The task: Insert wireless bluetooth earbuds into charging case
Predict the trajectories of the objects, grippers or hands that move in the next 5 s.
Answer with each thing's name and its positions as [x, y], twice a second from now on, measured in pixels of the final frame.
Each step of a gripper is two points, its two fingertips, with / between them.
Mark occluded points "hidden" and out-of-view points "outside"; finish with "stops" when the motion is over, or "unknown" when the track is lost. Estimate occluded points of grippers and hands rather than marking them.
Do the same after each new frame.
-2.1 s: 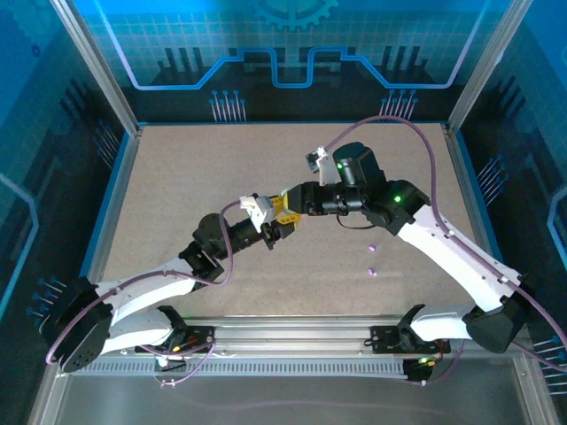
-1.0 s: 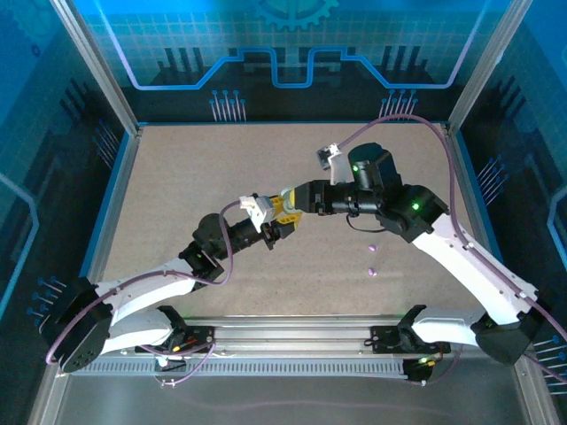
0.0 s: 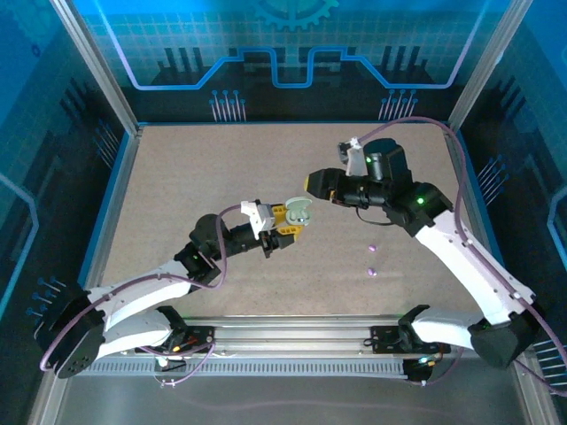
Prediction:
mint green charging case: [299, 212] [299, 212] [299, 213] [300, 215] [299, 212] [297, 210] [296, 207] [309, 212] [322, 218] [322, 209] [323, 204]
robot's left gripper: [296, 211]/[302, 223] [296, 212]/[302, 223] [296, 212]/[302, 223] [297, 211]/[302, 222] [296, 209]/[302, 220] [296, 205]/[302, 217] [295, 202]/[301, 214] [291, 200]/[303, 221] [271, 192]/[293, 215] [256, 197]/[283, 217] [252, 196]/[281, 215]
robot's right gripper: [307, 183]/[319, 188] [302, 187]/[314, 193] [301, 192]/[313, 197] [303, 195]/[314, 200] [313, 197]/[323, 202] [305, 202]/[310, 208] [301, 208]/[303, 211] [307, 204]/[309, 207] [329, 214]/[333, 218] [321, 204]/[325, 208] [336, 195]/[349, 202]

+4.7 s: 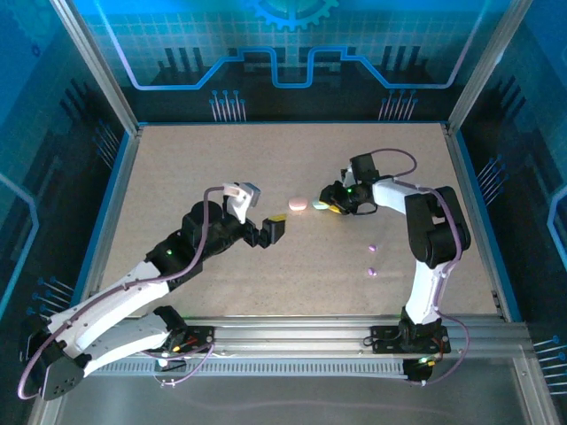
purple charging case: hidden [412, 197] [412, 197] [412, 198] [406, 198] [401, 198] [400, 198] [399, 197] [375, 176] [324, 201] [309, 207]
robot's left gripper: [253, 197]/[281, 216] [252, 196]/[280, 214] [251, 195]/[279, 213] [251, 195]/[279, 213] [251, 196]/[279, 213] [251, 195]/[279, 212] [250, 195]/[278, 212] [249, 195]/[277, 211] [243, 190]/[271, 200] [262, 188]/[277, 196] [283, 195]/[294, 204]
robot's right gripper: [322, 201]/[330, 207] [372, 183]/[385, 191] [419, 182]/[431, 192] [411, 185]/[423, 195] [400, 191]/[413, 199] [394, 196]/[409, 200] [394, 196]/[408, 199] [395, 198]/[406, 201] [375, 177]/[387, 178] [321, 207]/[331, 198] [305, 217]/[313, 205]

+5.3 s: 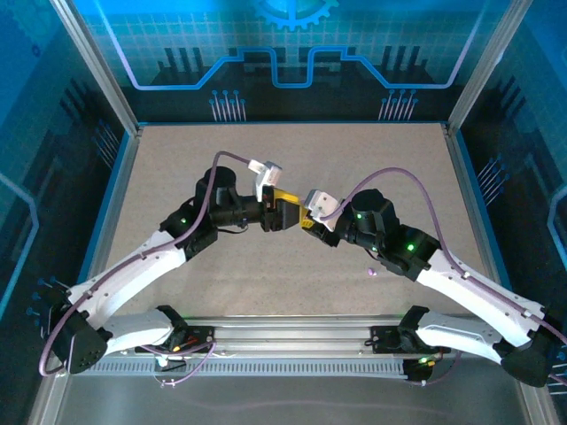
purple charging case: [306, 205] [308, 207] [312, 205] [312, 199] [312, 199] [311, 198] [306, 204] [299, 212] [300, 214] stops
robot's left gripper: [295, 200]/[305, 209] [304, 206]/[309, 210] [304, 199]/[307, 199] [305, 197]/[308, 196] [306, 196]/[309, 196] [306, 196]/[309, 195] [292, 202]/[299, 218] [295, 207]/[299, 223] [296, 210]/[299, 223] [296, 217]/[299, 229] [297, 219]/[299, 231]
robot's right gripper: [304, 217]/[311, 204] [305, 215]/[313, 202] [322, 217]/[334, 200] [315, 212]/[326, 194] [312, 209]/[322, 193] [314, 206]/[320, 195] [308, 215]/[311, 205] [306, 220]/[307, 210] [306, 222]/[307, 210] [309, 216]/[311, 202] [308, 215]/[310, 203]

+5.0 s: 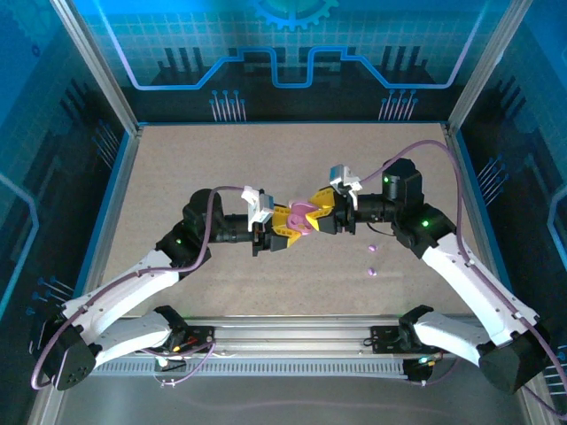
purple charging case: [302, 218] [301, 217] [300, 218] [299, 219] [299, 219] [299, 218] [299, 218] [299, 218] [296, 215] [294, 212] [293, 210]
robot's right gripper: [308, 215]/[310, 204] [305, 209]/[305, 206] [300, 211]/[301, 208] [302, 209]/[302, 206] [302, 209]/[302, 206] [301, 209]/[302, 206] [301, 209]/[302, 205] [301, 210]/[302, 206] [314, 200]/[323, 186] [368, 219]/[380, 225] [370, 259]/[381, 264]

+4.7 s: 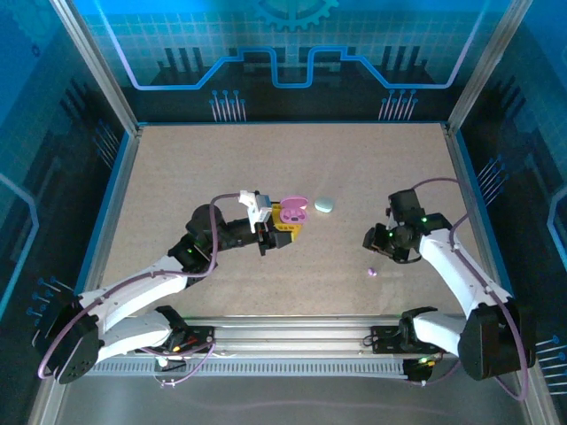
purple earbud: [372, 272] [372, 272] [371, 273] [372, 273] [372, 274] [371, 273] [367, 267] [335, 233] [321, 219] [312, 217] [303, 218]
robot's right gripper: [369, 244]/[381, 251] [368, 262]/[379, 265] [367, 266]/[375, 268] [368, 270]/[376, 272] [368, 268]/[376, 270] [369, 269]/[376, 270] [369, 269]/[374, 269] [330, 222]/[332, 223] [322, 207]/[322, 209] [306, 215]/[307, 216] [303, 211]/[305, 212]

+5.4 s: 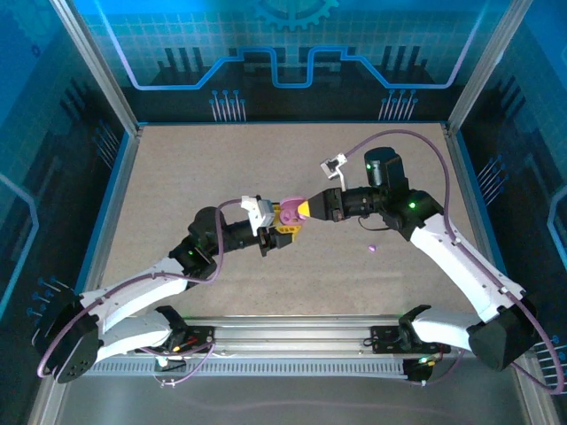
purple charging case: [293, 211] [293, 210] [293, 210] [293, 211] [291, 212] [289, 212] [286, 212] [283, 212] stops
purple earbud: [300, 217] [299, 215] [299, 215] [299, 215] [298, 215] [296, 214] [293, 214] [290, 214] stops
robot's left gripper: [295, 212]/[300, 224] [294, 210]/[300, 222] [295, 211]/[300, 222] [295, 211]/[300, 223] [293, 211]/[298, 223] [291, 211]/[297, 223] [288, 209]/[294, 222] [284, 210]/[290, 223] stops
robot's right gripper: [301, 209]/[302, 209] [299, 208]/[302, 208] [297, 209]/[302, 209] [300, 209]/[307, 209] [312, 208]/[320, 204] [366, 194]/[378, 197] [376, 223]/[387, 232] [376, 219]/[388, 227] [373, 223]/[386, 230] [367, 230]/[378, 236] [365, 238]/[376, 243]

